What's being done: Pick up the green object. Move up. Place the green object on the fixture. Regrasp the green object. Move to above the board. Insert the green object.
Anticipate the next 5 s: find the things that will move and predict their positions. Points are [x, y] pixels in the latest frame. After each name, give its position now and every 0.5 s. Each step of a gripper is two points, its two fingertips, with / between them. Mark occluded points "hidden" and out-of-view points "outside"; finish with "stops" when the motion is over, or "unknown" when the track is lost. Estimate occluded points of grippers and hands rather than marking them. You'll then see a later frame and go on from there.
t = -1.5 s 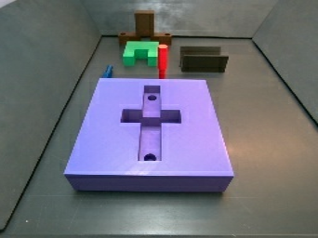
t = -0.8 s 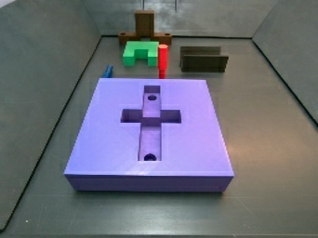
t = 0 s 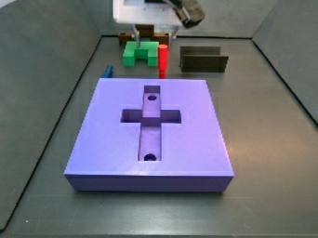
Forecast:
green U-shaped block: [141, 53] [141, 53] [141, 53] [140, 52] [140, 51] [142, 51] [140, 48] [140, 36] [143, 35] [155, 31] [174, 19]
gripper: [168, 46]/[139, 46] [167, 60]/[140, 59] [166, 61]/[139, 60] [157, 62]/[145, 61] [158, 61]/[146, 60] [160, 61]/[147, 60] [159, 57]/[147, 56] [159, 45]/[145, 45] [161, 45]/[148, 45] [173, 38]/[159, 39] [196, 22]/[181, 23]

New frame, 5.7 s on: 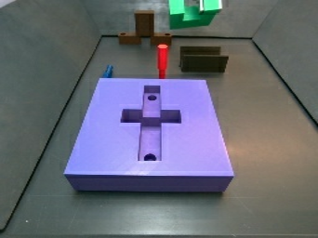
green U-shaped block: [194, 12] [199, 25] [205, 38] [208, 46] [210, 50] [207, 51] stops
gripper: [219, 9]/[201, 11] [222, 25]/[206, 27] [228, 35]/[213, 36] [233, 46]/[218, 47] [233, 47]/[219, 49] [246, 42]/[214, 46] [258, 17]/[223, 19] [262, 14]/[228, 15] [260, 8]/[227, 8] [253, 0]/outside outside

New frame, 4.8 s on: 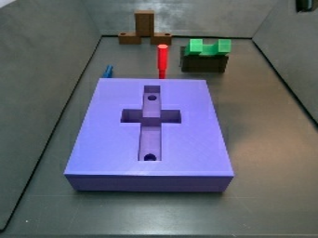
green U-shaped block: [207, 51] [207, 51] [207, 51] [207, 51] [207, 51] [207, 51] [209, 50] [210, 49] [211, 43] [213, 28] [214, 20]
gripper: outside [247, 9]/[214, 6] [244, 28]/[212, 29] [240, 43]/[209, 44] [239, 50]/[208, 49] [240, 50]/[210, 47] [234, 50]/[215, 48] [233, 50]/[219, 48] [231, 48]/[217, 46] [229, 47]/[215, 46] outside

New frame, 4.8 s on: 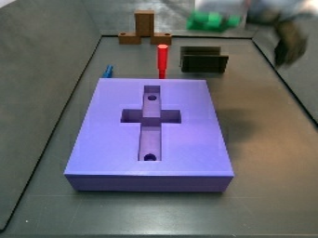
green U-shaped block: [214, 20] hidden hidden hidden hidden hidden hidden [166, 80] [165, 82] [162, 87] [156, 92]
gripper: [235, 25]/[220, 23] outside outside outside outside outside outside [200, 51]/[172, 50] [200, 73]/[175, 73] [200, 74]/[175, 74] [192, 81]/[167, 80]

